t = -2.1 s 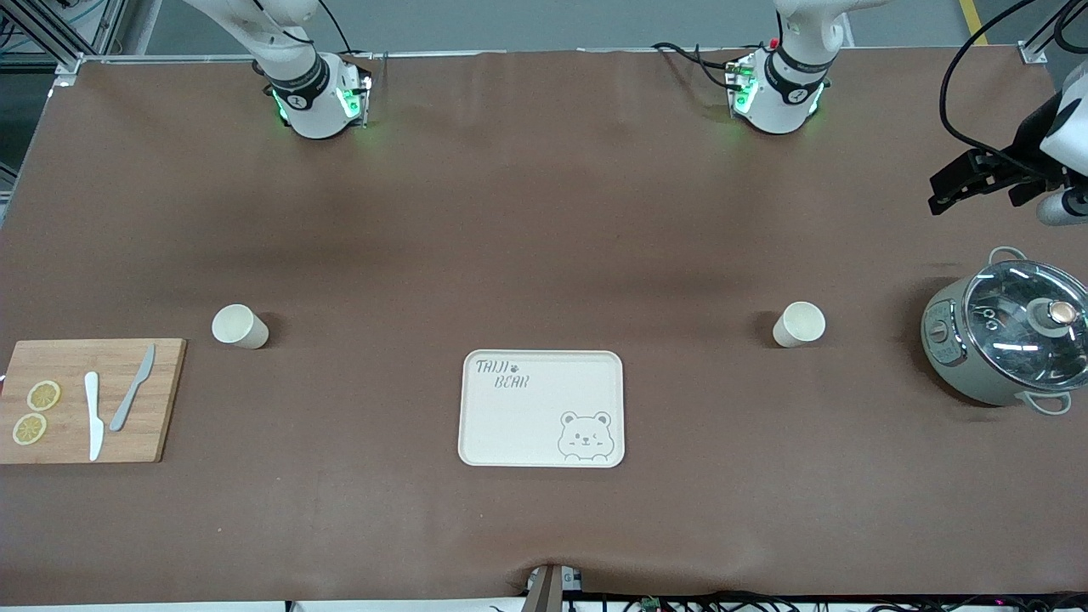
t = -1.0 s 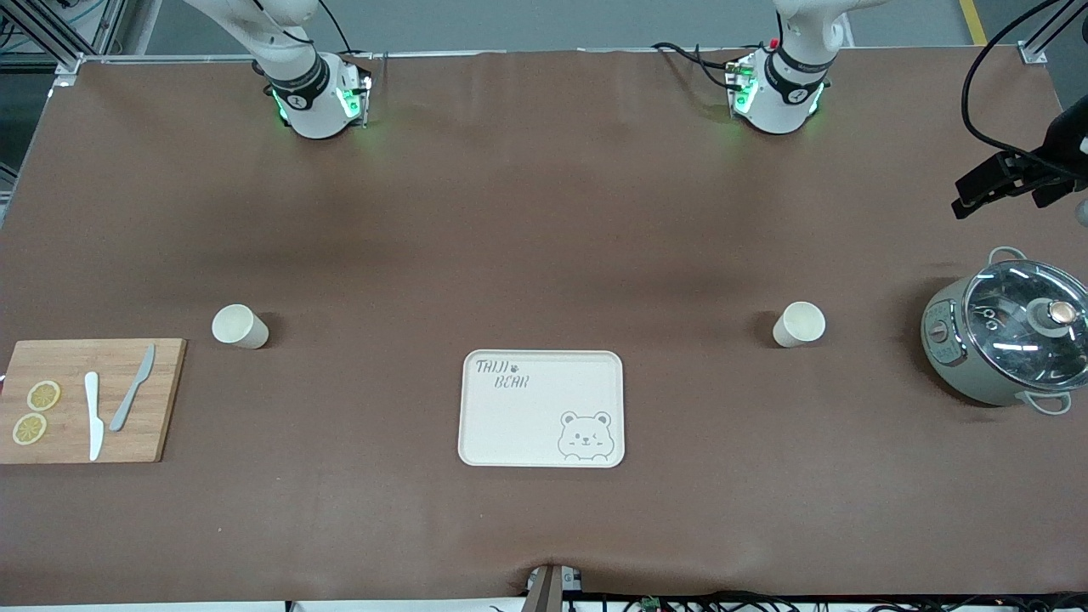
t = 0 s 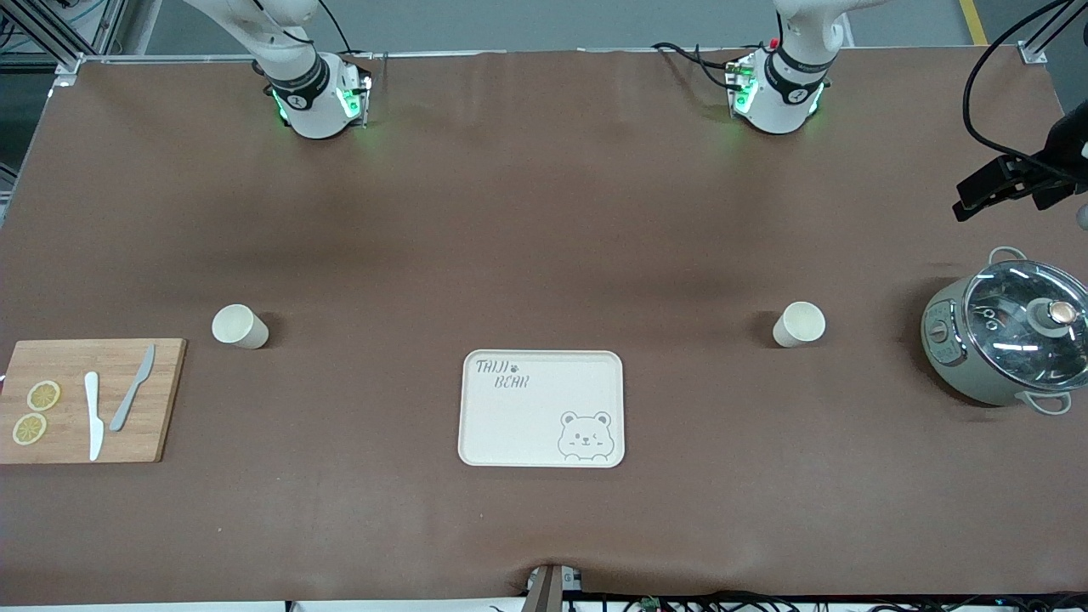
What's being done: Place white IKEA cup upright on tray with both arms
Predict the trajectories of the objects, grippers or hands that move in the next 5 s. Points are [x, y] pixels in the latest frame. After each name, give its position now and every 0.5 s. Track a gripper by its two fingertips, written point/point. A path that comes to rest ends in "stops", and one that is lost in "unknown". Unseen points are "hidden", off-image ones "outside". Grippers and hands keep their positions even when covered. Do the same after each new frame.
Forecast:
robot's left gripper: [959, 215]/[1032, 205] [954, 222]/[1026, 211] [953, 223]/[1025, 213] [958, 223]/[1031, 213] [949, 239]/[1017, 228] [939, 272]/[1004, 262] [912, 328]/[968, 318] [859, 331]/[910, 324] [836, 320]/[885, 314] [813, 315]/[858, 310] [806, 317]/[843, 313]
robot's right gripper: outside outside outside outside outside outside outside outside [6, 265]/[59, 290] [59, 294]/[114, 313] [92, 310]/[146, 327]

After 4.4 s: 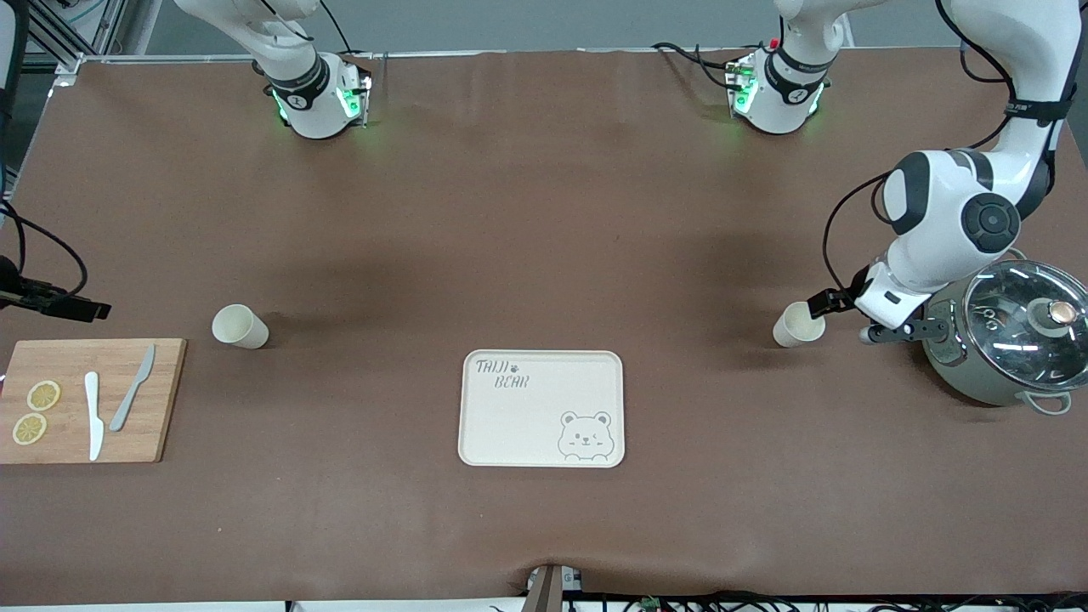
white cup: [240, 326] [240, 326] [240, 326] [240, 326] [243, 324] [246, 322] [249, 328] [261, 350] [323, 361] [409, 367] [466, 371]
white cup: [799, 325] [798, 324] [798, 324] [797, 323] [802, 331] [806, 339] [807, 344] [796, 354] [773, 368] [745, 385] [708, 398]
robot's left gripper: [814, 316]/[860, 311] [807, 317]/[845, 313] [803, 323]/[828, 320] [811, 325]/[813, 325] [819, 334]/[820, 334] [824, 343]/[825, 343] [825, 345]/[826, 345] [814, 349]/[815, 349] [797, 378]/[799, 378] [769, 396]/[771, 396] [725, 396]/[727, 396]
robot's right gripper: [53, 293]/[107, 313] [88, 308]/[142, 325] [118, 320]/[168, 328] [167, 326]/[212, 332] [188, 320]/[229, 323] [220, 315]/[234, 315] [226, 318]/[227, 318] [235, 339]/[236, 340] [304, 355]/[305, 355] [395, 368]/[396, 368] [453, 357]/[454, 357]

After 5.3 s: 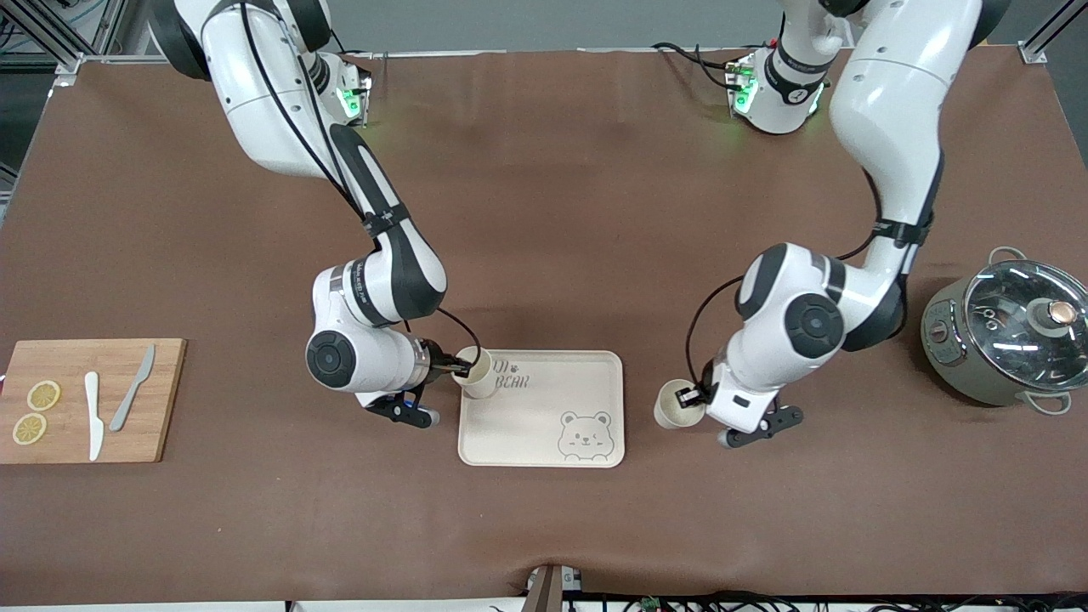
white cup: [680, 403] [636, 396] [608, 389] stops
robot's left gripper: [692, 401]/[693, 401] [647, 398]/[648, 398] [613, 382]/[614, 381] [608, 391]/[628, 382] [645, 412]/[690, 389] [742, 378]/[793, 352] [767, 352]/[821, 324] [850, 340]/[909, 315] [946, 314]/[1008, 288] [995, 284]/[1061, 259] [1000, 247]/[1070, 224]
robot's right gripper: [460, 362]/[461, 363] [453, 361]/[473, 366] [418, 354]/[460, 366] [242, 398]/[276, 425] [144, 375]/[174, 403] [75, 354]/[115, 379] [48, 310]/[94, 329] [29, 300]/[78, 321] [5, 290]/[56, 312] [0, 288]/[53, 310] outside/[41, 296]

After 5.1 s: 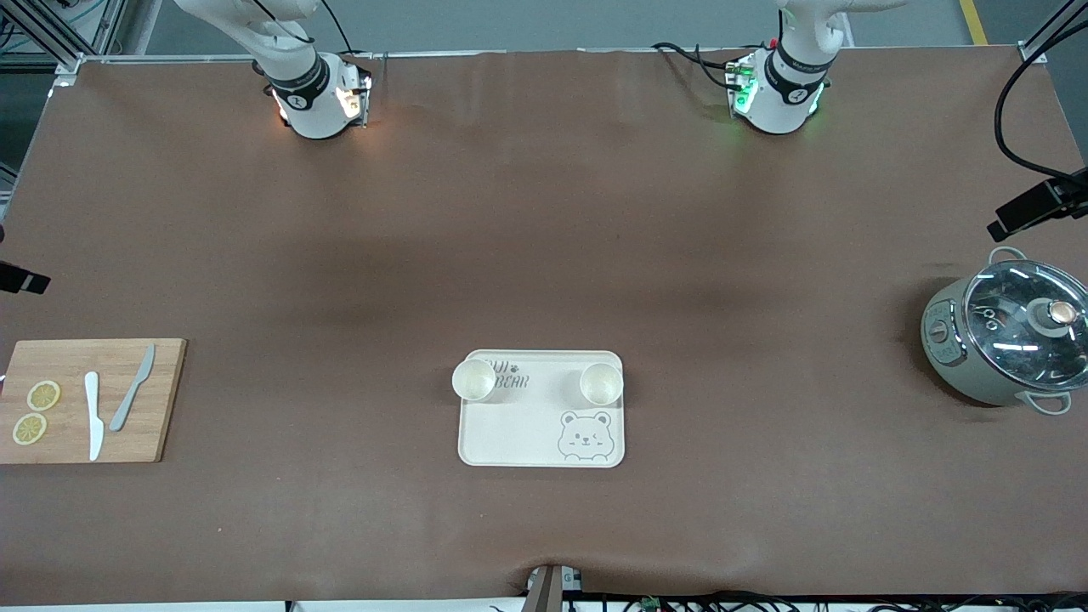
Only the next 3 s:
robot's left gripper: [995, 235]/[1066, 214] [982, 215]/[1054, 198] [984, 213]/[1056, 196] [980, 212]/[1052, 197] [967, 213]/[1038, 200] [931, 213]/[1003, 205] [925, 211]/[998, 205]
robot's right gripper: outside/[47, 286] [12, 229]/[69, 254] [43, 198]/[101, 220] [37, 205]/[99, 226] [46, 206]/[112, 225] stops

